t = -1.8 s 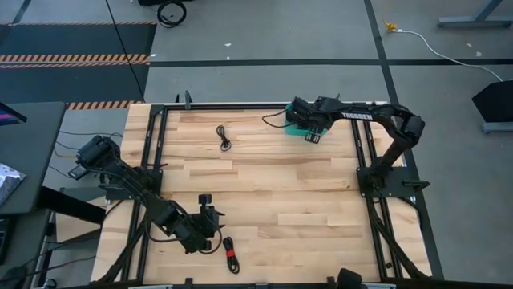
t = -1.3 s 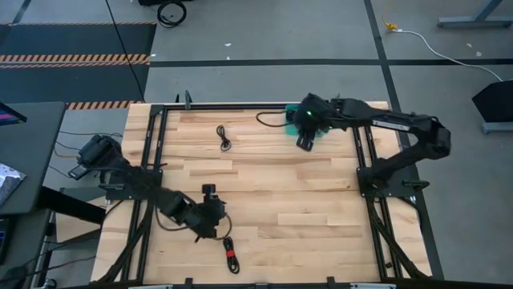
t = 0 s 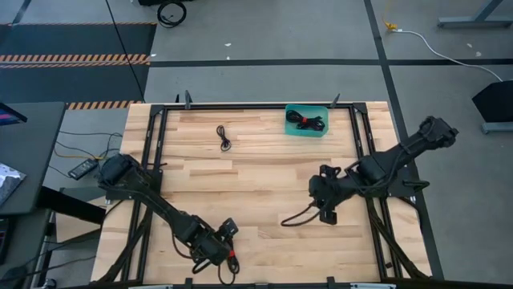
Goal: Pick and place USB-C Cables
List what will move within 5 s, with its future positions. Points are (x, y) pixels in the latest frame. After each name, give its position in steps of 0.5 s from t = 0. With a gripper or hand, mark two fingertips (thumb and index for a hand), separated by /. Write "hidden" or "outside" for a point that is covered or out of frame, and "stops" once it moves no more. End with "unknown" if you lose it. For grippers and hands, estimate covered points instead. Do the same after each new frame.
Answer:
black cable bundle with red strap: (231, 254) (240, 240) (249, 226) (261, 204) (286, 149) (298, 119) (303, 113) (307, 110) (305, 121) stops
hand on the left: outside outside outside outside outside outside outside (282, 286)/(279, 272) (273, 287)/(269, 271) outside (213, 287)/(206, 281)
robot's left gripper: (231, 239)/(220, 248) (234, 235)/(231, 238) (245, 207)/(245, 208) (252, 192)/(252, 193) (275, 134)/(275, 135) (291, 119)/(291, 120) (299, 112)/(299, 115) (294, 110)/(296, 115) (276, 109)/(277, 119) (237, 128)/(236, 136) (225, 131)/(222, 137)
robot's right gripper: (310, 205)/(310, 197) (311, 207)/(312, 199) (314, 213)/(314, 204) (317, 211)/(316, 203) (321, 220)/(320, 211) (309, 209)/(308, 201) (305, 199)/(304, 191) (305, 202)/(304, 193) (307, 202)/(305, 193) (301, 193)/(301, 184) (305, 188)/(306, 180)

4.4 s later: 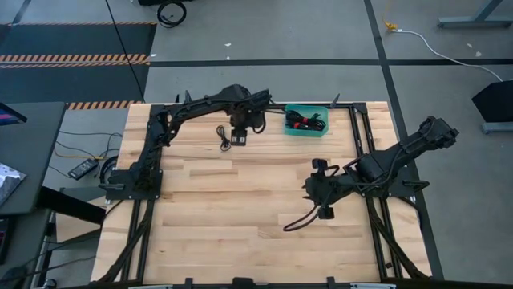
thin black coiled cable: (224, 138) (224, 138) (224, 138) (224, 140) (224, 142) (223, 141) (237, 135) (261, 126) (285, 118) (294, 115) (293, 116)
hand on the left: outside outside (216, 287)/(209, 280) outside outside outside outside outside (287, 287)/(287, 276) (280, 286)/(279, 273) (268, 285)/(266, 268)
robot's left gripper: (241, 128)/(240, 135) (229, 128)/(226, 135) (218, 131)/(216, 138) (229, 136)/(226, 142) (228, 142)/(224, 147) (227, 140)/(225, 144) (231, 137)/(230, 138) (280, 113)/(280, 114) (299, 109)/(299, 111) (298, 107)/(298, 112) (297, 104)/(298, 114)
robot's right gripper: (304, 198)/(303, 189) (305, 189)/(305, 181) (302, 186)/(302, 178) (300, 184)/(301, 176) (301, 187)/(301, 178) (300, 185)/(301, 177) (300, 185)/(300, 177) (303, 186)/(304, 178) (304, 194)/(304, 186) stops

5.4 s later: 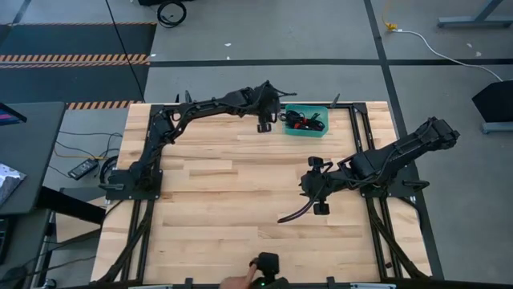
hand on the left: (258, 283)/(255, 264) (262, 284)/(259, 267) (263, 286)/(260, 270) (259, 287)/(255, 271) (270, 287)/(267, 278) (268, 283)/(263, 274) (262, 282)/(258, 270) (261, 284)/(261, 271) outside outside outside
robot's left gripper: (272, 107)/(273, 116) (273, 106)/(274, 115) (276, 108)/(277, 115) (270, 112)/(271, 119) (279, 115)/(280, 122) (287, 118)/(288, 124) (274, 104)/(276, 110) (279, 95)/(281, 101) (261, 106)/(262, 113) (231, 162)/(231, 170) (220, 194)/(221, 202)
robot's right gripper: (301, 195)/(300, 186) (300, 195)/(299, 186) (300, 195)/(299, 187) (300, 195)/(299, 187) (296, 196)/(295, 187) (298, 198)/(297, 190) (298, 198)/(297, 190) (295, 177)/(296, 169) (295, 148)/(297, 141) (302, 146)/(304, 139) (307, 143)/(308, 137)

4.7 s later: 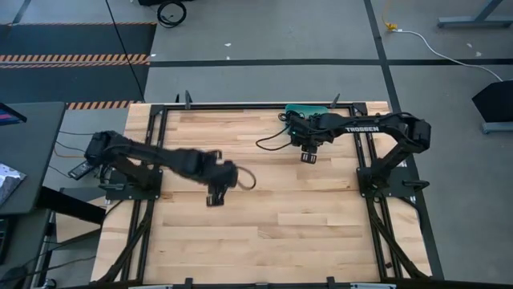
black cable bundle with red strap: (305, 121) hidden hidden hidden (269, 154) (268, 158) (265, 169) (263, 174) stops
thin black coiled cable: (292, 117) (292, 117) hidden hidden (262, 146) (261, 150) (258, 161) (255, 167) stops
green plastic tray: (306, 120) (306, 120) (306, 120) (292, 135) (277, 149) (271, 159) (268, 169) (265, 174) stops
black cable bundle with red strap: hidden hidden hidden hidden (270, 157) (269, 161) (266, 172) (264, 177) stops
robot's left gripper: (224, 177)/(224, 184) (217, 200)/(218, 208) (218, 196)/(221, 203) stops
robot's right gripper: (307, 147)/(308, 140) (307, 138)/(308, 131) (312, 141)/(313, 135) (297, 147)/(297, 146) (283, 161)/(283, 160) (282, 178)/(282, 177) (278, 188)/(278, 187) (276, 193)/(276, 192) (272, 196)/(272, 192) (270, 189)/(270, 183) (282, 202)/(282, 197)

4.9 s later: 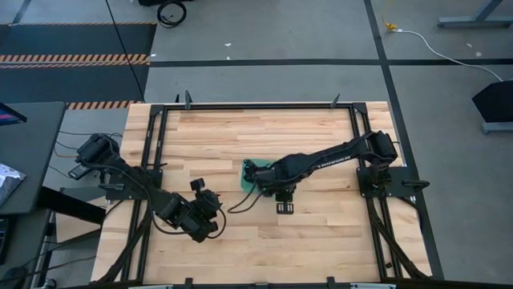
robot's left gripper: (220, 195)/(223, 203) (220, 196)/(223, 203) (220, 199)/(222, 206) (224, 200)/(226, 208) (243, 194)/(244, 200) (236, 173)/(236, 174) (216, 172)/(216, 172) (210, 171)/(210, 171) (210, 172)/(210, 173) (204, 170)/(204, 170) (200, 176)/(200, 177)
robot's right gripper: (282, 199)/(282, 193) (281, 206)/(281, 201) (279, 198)/(280, 193) (281, 205)/(281, 200) (281, 194)/(281, 188) (292, 173)/(292, 173) (301, 178)/(301, 178) (306, 176)/(306, 176) (309, 180)/(309, 180) (312, 178)/(312, 177) (314, 175)/(314, 175)

